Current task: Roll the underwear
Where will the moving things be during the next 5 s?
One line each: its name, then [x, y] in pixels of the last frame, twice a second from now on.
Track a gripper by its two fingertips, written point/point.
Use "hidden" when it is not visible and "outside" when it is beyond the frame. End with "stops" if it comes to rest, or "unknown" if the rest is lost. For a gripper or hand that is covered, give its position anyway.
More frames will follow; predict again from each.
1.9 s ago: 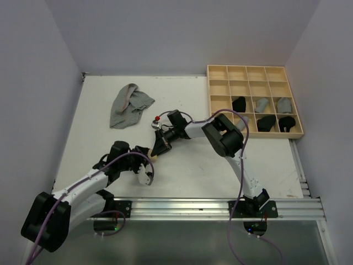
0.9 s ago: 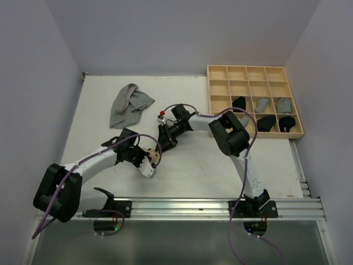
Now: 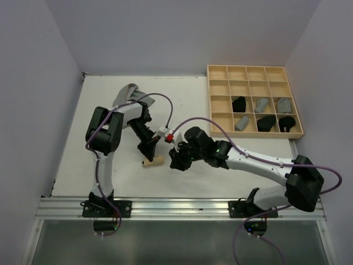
beige rolled underwear: [153, 162] [152, 168] [151, 173] [151, 175] [150, 175] [170, 144] [214, 104] [223, 100] [222, 105] stops
robot's left gripper: [153, 160]/[153, 161] [152, 168]/[151, 169] [152, 170]/[151, 171] [152, 171]/[151, 172] [144, 141]/[144, 146] [123, 93]/[132, 112] [123, 96]/[136, 109] [119, 98]/[133, 111] [117, 101]/[132, 113] [116, 104]/[132, 115] [117, 107]/[132, 118]
robot's right gripper: [171, 165]/[173, 161] [158, 177]/[159, 167] [154, 176]/[155, 166] [152, 177]/[153, 170] [151, 177]/[152, 172] [170, 151]/[173, 148] [218, 96]/[223, 96] [226, 103]/[231, 104] [224, 108]/[228, 109] [218, 108]/[222, 110] [215, 107]/[223, 111]

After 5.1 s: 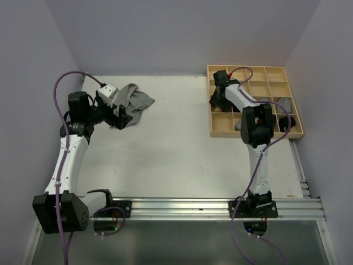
gray striped underwear: [130, 107] [130, 106] [132, 109] [142, 123] [143, 128] [141, 128] [137, 128] [131, 132] stops
robot's left gripper: [117, 106]/[132, 117] [115, 108]/[128, 114] [124, 118]/[128, 120] [148, 137]/[153, 144] [129, 105]/[137, 110] [125, 101]/[133, 106] [128, 109]/[128, 109] [99, 130]/[101, 132] [89, 117]/[95, 123] [90, 115]/[97, 120] [103, 112]/[108, 117]
robot's right gripper: [215, 106]/[224, 111] [211, 90]/[228, 96] [196, 120]/[211, 121] [192, 124]/[200, 124] [166, 140]/[171, 139] [152, 142]/[158, 142] [147, 141]/[154, 141] [156, 141]/[159, 141] [146, 133]/[150, 132] [148, 141]/[153, 141] [150, 142]/[150, 142]

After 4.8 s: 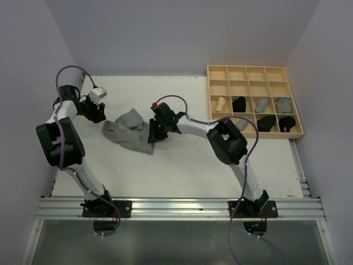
gray striped underwear: [131, 132] [131, 133] [131, 133] [133, 135] [135, 136] [135, 136] [135, 136] [136, 136] [136, 135] [135, 130] [135, 109]
robot's left gripper: [99, 113]/[106, 118] [103, 116]/[107, 121] [104, 114]/[108, 120] [105, 116]/[109, 122] [105, 116]/[109, 122] [105, 116]/[109, 122] [105, 116]/[109, 123] [105, 117]/[109, 123] [109, 119]/[112, 125] [111, 123]/[111, 123] [100, 80]/[100, 80]
robot's right gripper: [149, 142]/[151, 142] [151, 142]/[151, 142] [151, 139]/[151, 139] [153, 142]/[156, 142] [153, 142]/[156, 141] [153, 143]/[158, 142] [155, 143]/[158, 142] [156, 143]/[156, 143] [153, 137]/[153, 137] [156, 138]/[156, 138] [169, 106]/[169, 106]

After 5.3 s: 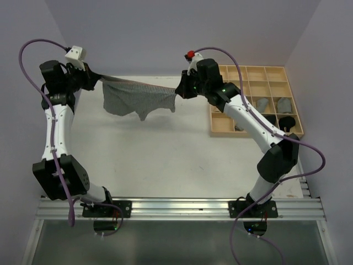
gray striped underwear: [138, 97] [145, 108] [151, 119] [155, 126] [149, 126] [143, 127] [142, 128] [142, 128] [142, 128] [142, 128] [145, 128]
robot's left gripper: [99, 75]/[99, 75] [109, 71]/[109, 71] [108, 117]/[118, 128] [119, 115]/[123, 120] [126, 129]/[127, 132] [137, 127]/[141, 139] [128, 132]/[134, 137] [126, 136]/[132, 141] [118, 136]/[126, 141] [118, 135]/[125, 140] [120, 141]/[125, 145]
robot's right gripper: [177, 90]/[177, 90] [181, 70]/[181, 70] [175, 120]/[181, 117] [179, 133]/[179, 132] [176, 134]/[177, 134] [176, 109]/[177, 109] [158, 143]/[160, 143] [159, 152]/[162, 152] [148, 167]/[155, 162] [151, 160]/[155, 154] [163, 156]/[163, 156]

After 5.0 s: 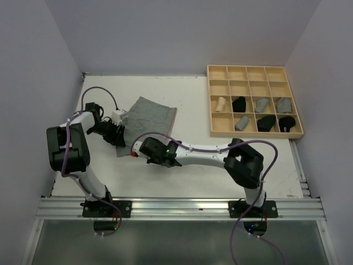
gray striped underwear: [146, 128] [145, 130] [145, 134] [148, 138] [149, 139] [149, 139] [149, 139] [150, 138] [154, 131] [155, 134] [155, 142]
robot's left gripper: [120, 141]/[125, 145] [120, 139]/[125, 144] [120, 147]/[125, 151] [120, 128]/[125, 136] [126, 92]/[132, 98] [138, 99]/[143, 103] [140, 103]/[143, 105] [142, 104]/[143, 105] [143, 96]/[143, 96] [138, 98]/[138, 98] [136, 133]/[136, 133]
robot's right gripper: [164, 155]/[164, 155] [163, 156]/[165, 152] [159, 158]/[161, 157] [171, 152]/[174, 149] [178, 109]/[186, 108] [175, 113]/[182, 114] [174, 114]/[178, 114] [177, 114]/[177, 114] [180, 105]/[180, 105] [179, 107]/[180, 107] [179, 133]/[179, 133]

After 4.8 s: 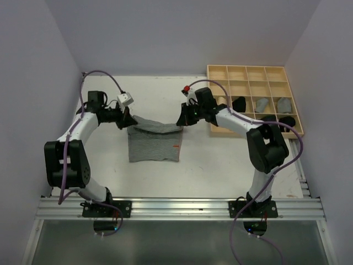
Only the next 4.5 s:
gray striped underwear: [155, 140] [154, 147] [153, 147] [151, 146] [154, 143] stops
robot's left gripper: [137, 122]/[137, 122] [133, 141]/[133, 141] [129, 145]/[132, 151] [126, 144]/[129, 152] [137, 136]/[139, 144] [172, 137]/[173, 143] [180, 140]/[180, 145] [182, 142]/[182, 148] [183, 145]/[183, 145] [181, 141]/[181, 141]
robot's right gripper: [178, 123]/[178, 123] [178, 141]/[178, 141] [175, 152]/[178, 150] [170, 162]/[171, 162] [175, 145]/[177, 145] [204, 136]/[204, 136] [208, 136]/[208, 136] [206, 137]/[206, 137] [205, 138]/[205, 138] [202, 138]/[202, 138]

